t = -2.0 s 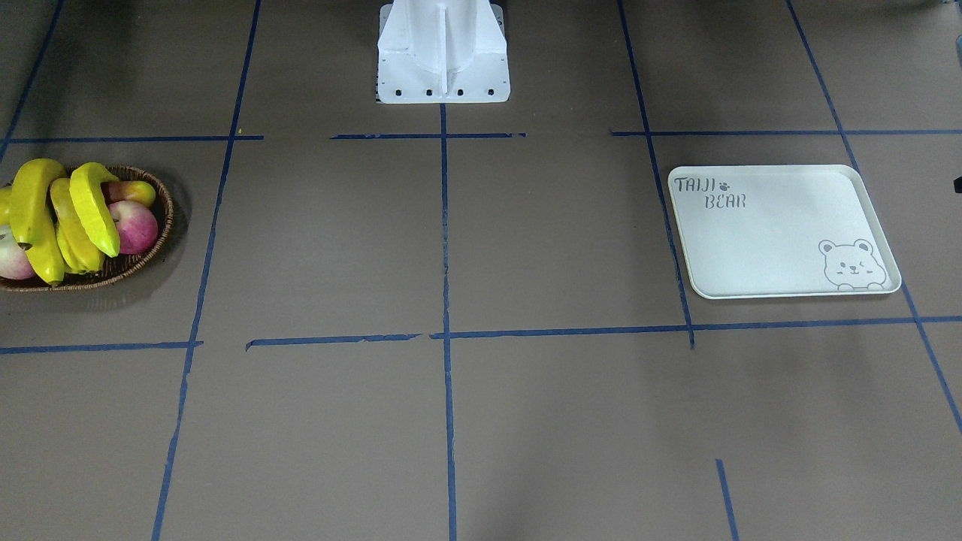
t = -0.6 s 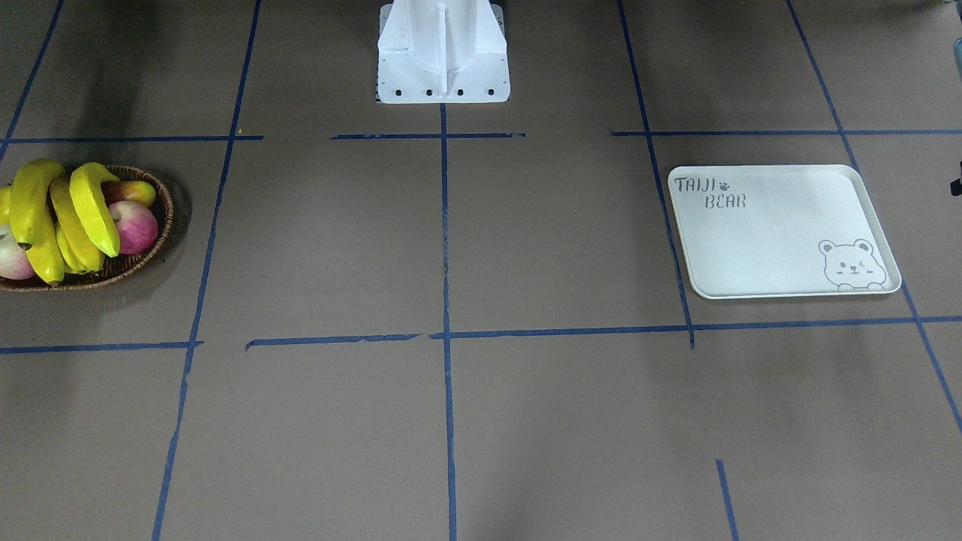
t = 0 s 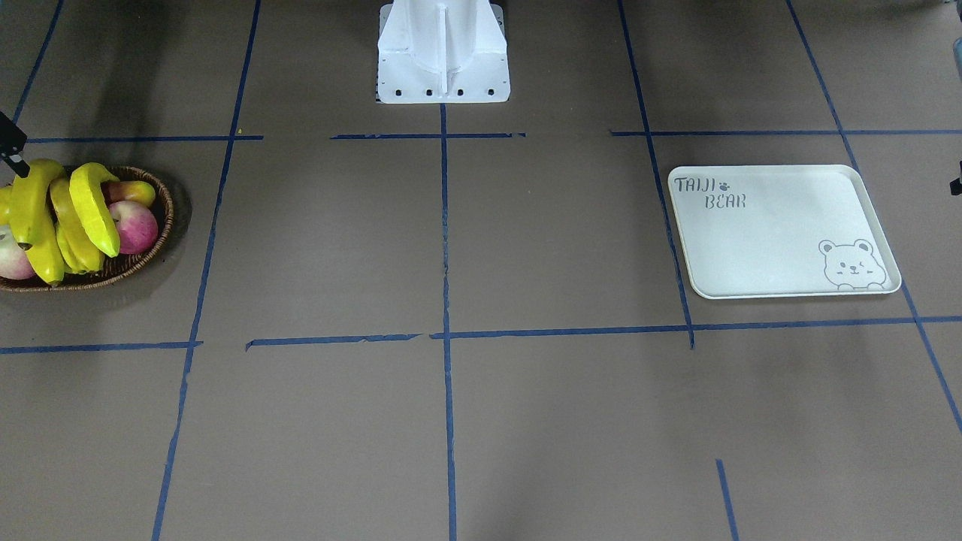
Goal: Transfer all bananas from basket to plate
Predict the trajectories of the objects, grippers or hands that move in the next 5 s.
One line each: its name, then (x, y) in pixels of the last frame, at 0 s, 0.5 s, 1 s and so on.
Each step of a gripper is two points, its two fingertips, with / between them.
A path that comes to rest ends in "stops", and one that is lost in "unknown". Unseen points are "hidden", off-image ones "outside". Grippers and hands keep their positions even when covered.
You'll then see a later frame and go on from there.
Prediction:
slender yellow banana: (30, 197) (29, 199) (26, 199) (22, 198) (17, 197) (39, 220) (88, 265) (136, 311) (257, 303) (361, 291) (414, 271)
robot's left gripper: outside/(953, 191) outside/(953, 191) outside/(953, 191) outside/(953, 191) outside/(952, 192) outside/(946, 194) outside/(937, 219) (934, 269)/(873, 250) (799, 278)/(746, 265) (671, 270)/(620, 259) (592, 265)/(545, 260)
robot's right gripper: (29, 174)/outside (45, 175)/outside (54, 181)/outside (48, 186)/(19, 190) (33, 180)/(7, 186) outside (8, 227)/outside (144, 286)/(118, 296) (278, 294)/(255, 302) (389, 266)/(367, 275) (469, 244)/(447, 254)

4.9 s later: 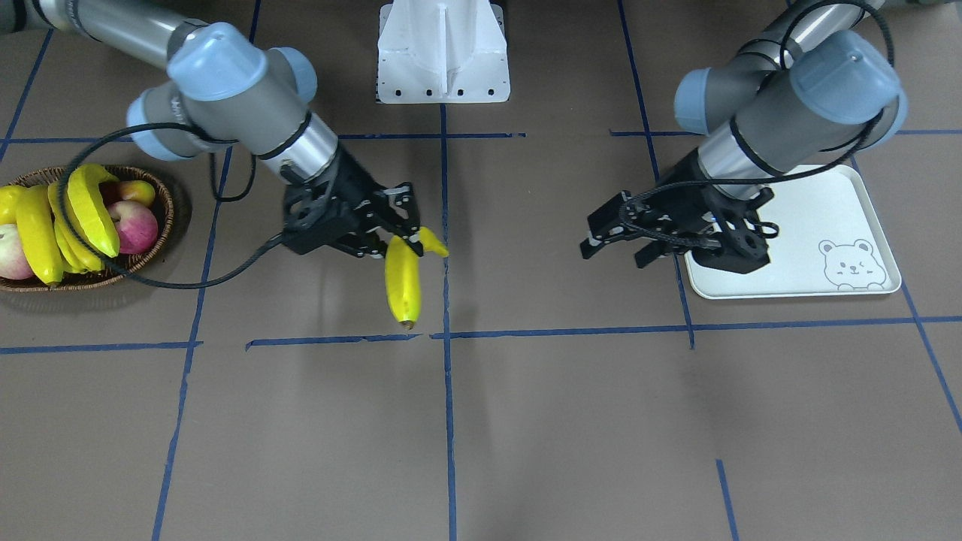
slender yellow banana: (404, 275) (468, 251) (487, 246) (503, 247) (521, 249) (539, 252) (655, 255) (794, 255) (840, 241) (860, 243) (860, 243)
robot's left gripper: (601, 264)/(554, 257) (537, 271)/(491, 267) (511, 264)/(465, 258) (487, 262)/(464, 259) (486, 261)/(467, 259) (517, 270)/(503, 270) (658, 294)/(647, 298) (809, 279)/(801, 284) (856, 262)/(849, 270) (882, 262)/(873, 272) (905, 258)/(880, 276)
robot's right gripper: (460, 248)/(439, 258) (496, 229)/(475, 239) (505, 223)/(484, 234) (507, 222)/(486, 233) (510, 218)/(481, 234) (509, 210)/(455, 239) (439, 242)/(384, 264) (338, 286)/(280, 300) (286, 301)/(223, 316) (282, 292)/(219, 307) (248, 257)/(184, 274)

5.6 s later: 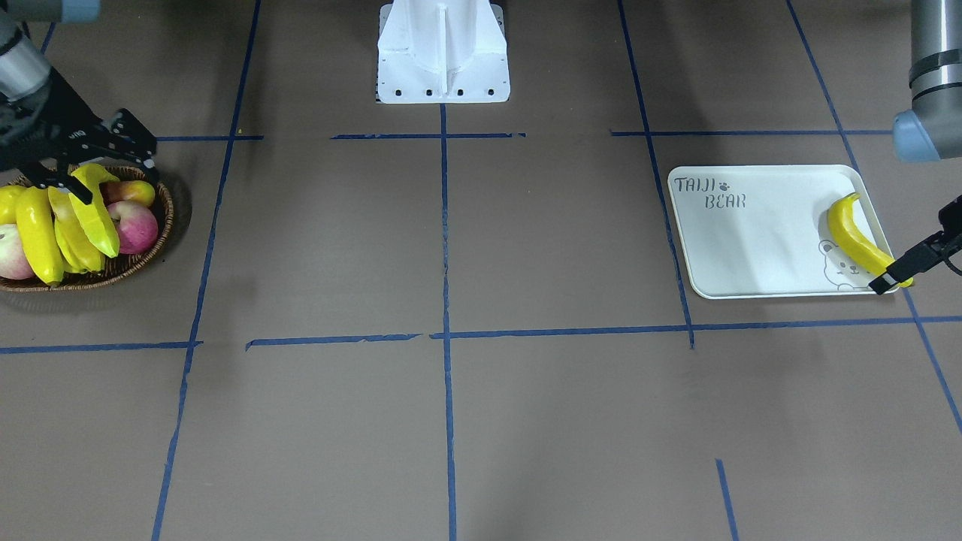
bright angular yellow banana: (92, 207) (92, 207) (92, 208) (92, 209) (92, 209) (93, 209) (96, 210) (97, 208) (103, 202) (188, 236) (273, 269)
robot's left gripper: (900, 276)/(873, 290) (897, 277)/(870, 291) (897, 278)/(869, 292) (896, 279)/(869, 294) (896, 279)/(869, 294) (895, 280)/(868, 294) (895, 280)/(868, 294) (895, 280)/(868, 294) (893, 282)/(865, 296) (845, 290)/(813, 295) (775, 308)/(738, 301)
robot's right gripper: (151, 178)/(90, 198) (123, 164)/(63, 181) (134, 169)/(80, 184) (133, 161)/(79, 177) (118, 160)/(64, 175) (112, 174)/(62, 186) (117, 180)/(79, 190) (112, 182)/(91, 188) (104, 165)/(83, 173) (155, 209)/(134, 219) (277, 246)/(257, 254)

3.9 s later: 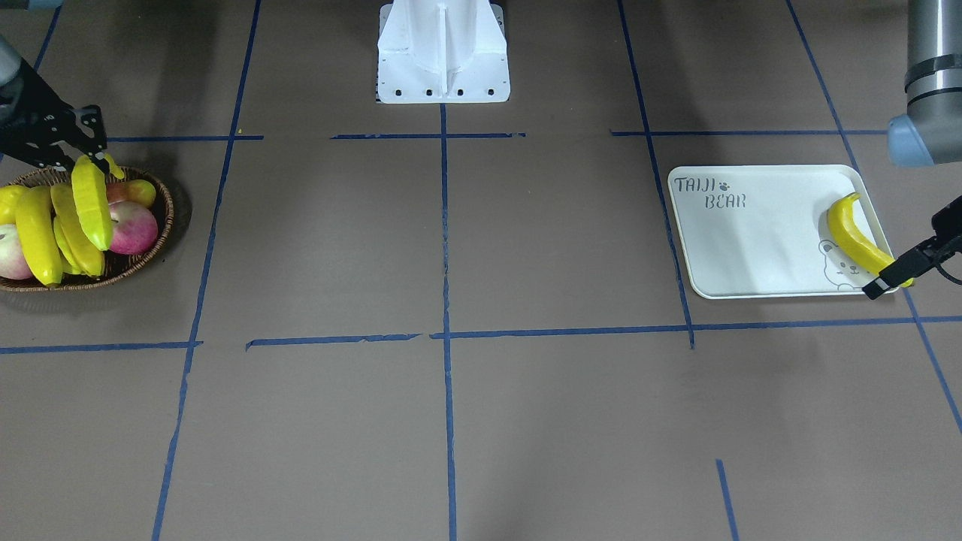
bright angular yellow banana: (93, 198) (178, 232) (263, 265) (349, 281) (437, 278) (485, 272) (494, 263) (501, 260) (509, 258) (566, 265) (662, 281)
robot's left gripper: (894, 281)/(866, 296) (854, 288)/(822, 295) (787, 307)/(750, 300) (689, 307)/(652, 302) (569, 282)/(531, 275) (508, 257)/(467, 246) (494, 261)/(468, 255) (493, 263)/(472, 260) (495, 267)/(481, 265) (552, 286)/(539, 286) (677, 303)/(667, 306)
robot's right gripper: (104, 165)/(83, 173) (144, 201)/(124, 211) (261, 245)/(241, 254) (380, 245)/(360, 253) (468, 245)/(448, 255) (507, 233)/(487, 243) (512, 223)/(492, 234) (512, 220)/(493, 232) (517, 205)/(473, 231) (458, 214)/(405, 244) (341, 256)/(285, 276)

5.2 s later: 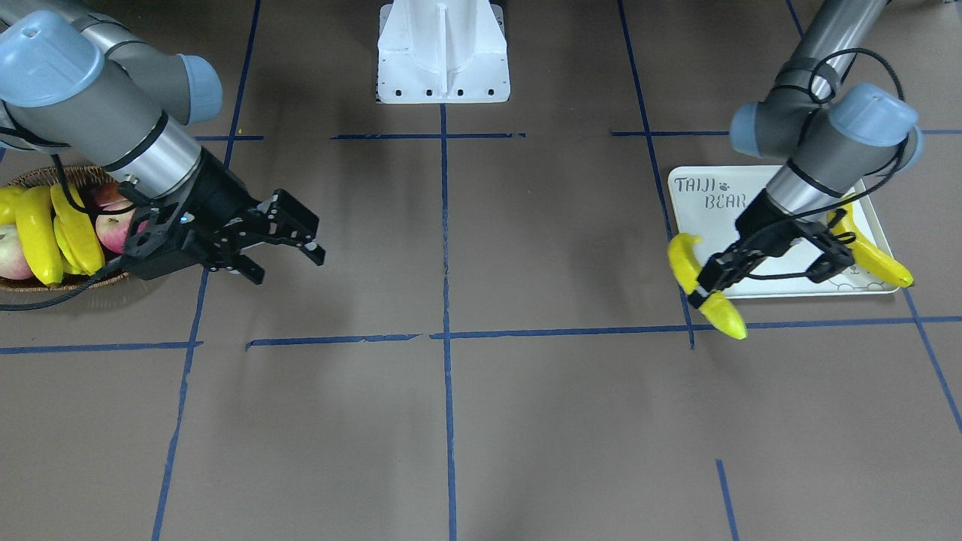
bright angular yellow banana: (702, 287) (744, 271) (786, 255) (809, 246) stops
robot's left gripper: (725, 299)/(715, 304) (800, 273)/(789, 280) (833, 253)/(812, 261) (859, 246)/(823, 252) (853, 255)/(817, 260) (851, 259)/(816, 263) (849, 260)/(814, 266) stops
robot's right gripper: (303, 266)/(245, 282) (217, 260)/(150, 272) (186, 240)/(116, 251) (144, 225)/(76, 240) (105, 212)/(39, 228) (110, 209)/(57, 225) (92, 202)/(39, 220) (96, 201)/(50, 217) (97, 197)/(58, 211) (91, 196)/(66, 205) (69, 177)/(41, 187)

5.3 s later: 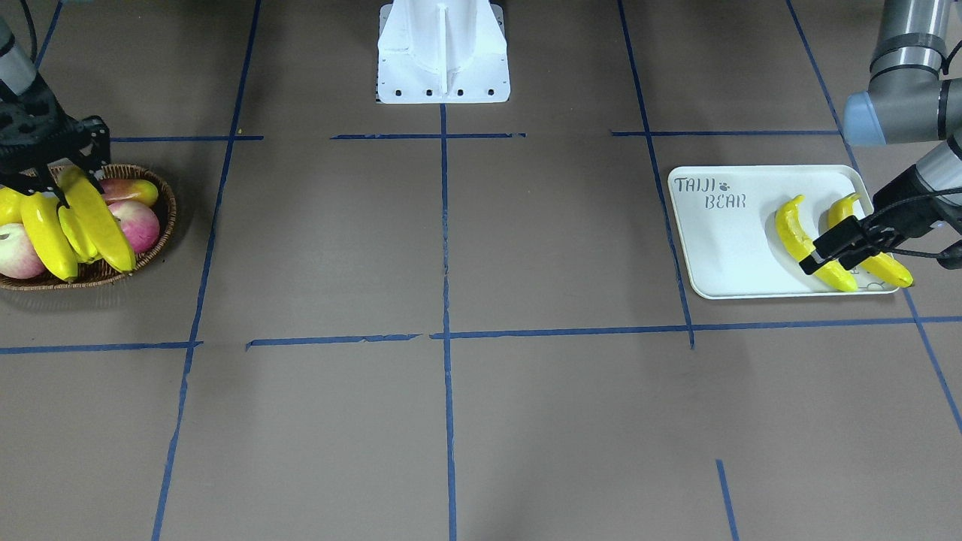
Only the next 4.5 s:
plump yellow banana: (96, 219) (203, 234) (309, 248) (412, 264) (455, 264) (485, 262) (499, 256) (508, 253) (512, 251) (517, 249)
robot's left gripper: (840, 267)/(803, 270) (809, 275)/(770, 274) (721, 276)/(681, 274) (644, 268)/(602, 263) (568, 265)/(522, 260) (532, 262)/(484, 257) (524, 259)/(477, 253) (512, 261)/(481, 259) (505, 262)/(487, 263) (525, 272)/(510, 273)
robot's right gripper: (100, 193)/(73, 204) (208, 230)/(181, 239) (319, 222)/(296, 232) (424, 240)/(403, 251) (485, 242)/(465, 252) (508, 232)/(487, 244) (516, 226)/(495, 239) (519, 223)/(499, 236) (525, 219)/(496, 236) (529, 205)/(479, 236)

